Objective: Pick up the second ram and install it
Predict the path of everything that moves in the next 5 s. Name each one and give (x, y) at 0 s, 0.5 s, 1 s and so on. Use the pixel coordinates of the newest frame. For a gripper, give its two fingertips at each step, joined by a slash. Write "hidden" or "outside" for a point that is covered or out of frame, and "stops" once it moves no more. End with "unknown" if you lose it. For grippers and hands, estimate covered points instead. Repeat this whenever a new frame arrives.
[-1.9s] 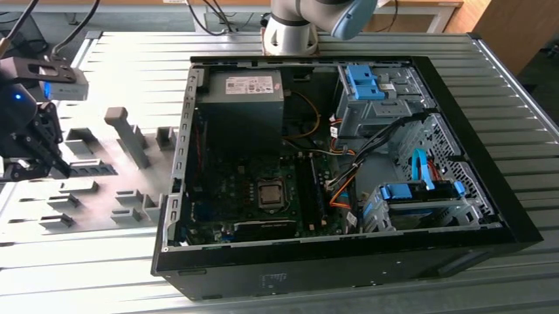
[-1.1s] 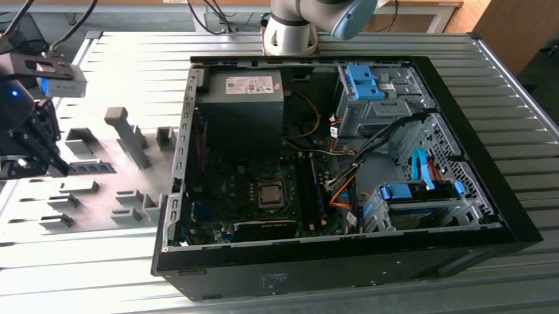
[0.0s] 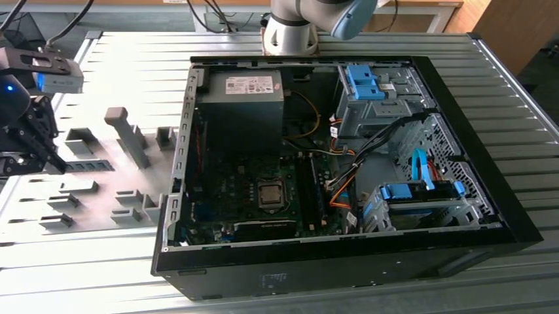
green RAM stick: (63, 167) (62, 165) (60, 164) (59, 163) (59, 162) (58, 162) (56, 160) (55, 159) (53, 158) (51, 156) (49, 154)
gripper: (59, 171)/(58, 173) (57, 169)/(56, 172) (56, 168)/(55, 170) (55, 167)/(54, 169) (55, 166)/(53, 169) (54, 166)/(53, 168) (52, 164)/(51, 167) (51, 163)/(49, 165) (49, 162)/(48, 164) (48, 160)/(47, 163) (46, 158)/(44, 161)

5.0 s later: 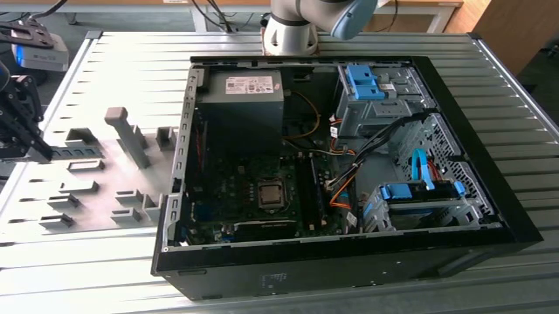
green RAM stick: (49, 154) (46, 151) (42, 148) (38, 144) (33, 139) (28, 134) (23, 129) (17, 123) (12, 117) (6, 111) (2, 105)
gripper: (46, 158)/(44, 161) (43, 155)/(42, 158) (40, 152)/(38, 155) (36, 149)/(34, 151) (31, 144)/(30, 147) (26, 139)/(25, 142) (21, 135)/(20, 138) (16, 130)/(14, 132) (10, 124)/(8, 127) (3, 117)/(1, 120) outside

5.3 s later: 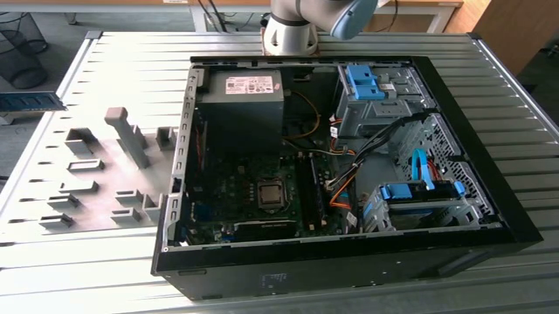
gripper: outside outside outside outside (1, 109)/outside (3, 109)/(1, 111) (5, 109)/(3, 111) (6, 109)/(5, 111) stops

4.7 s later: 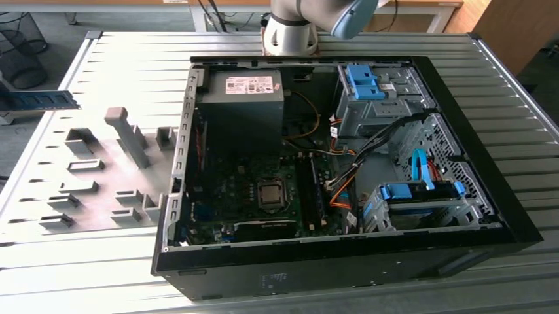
green RAM stick: (10, 101) (12, 101) (13, 100) (14, 100) (16, 100) (17, 100) (19, 100) (21, 100) (23, 100) stops
gripper: (9, 109)/(7, 111) (10, 109)/(8, 111) (10, 109)/(9, 111) (13, 109)/(11, 111) (14, 109)/(12, 111) (15, 108)/(14, 111) (17, 108)/(15, 111) (19, 108)/(18, 111) (22, 108)/(21, 111) stops

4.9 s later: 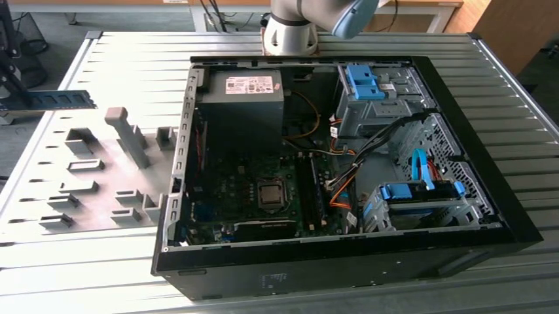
green RAM stick: (27, 100) (30, 100) (33, 100) (40, 100) (48, 100) (52, 100) (54, 100) (59, 100) (66, 99) (71, 99) (76, 99)
gripper: (26, 108)/(25, 111) (28, 108)/(27, 111) (34, 108)/(32, 111) (48, 108)/(46, 111) (51, 108)/(50, 111) (52, 108)/(50, 111) (53, 108)/(52, 111) (60, 108)/(59, 111) (66, 108)/(65, 110) (71, 108)/(70, 110) (76, 108)/(75, 110)

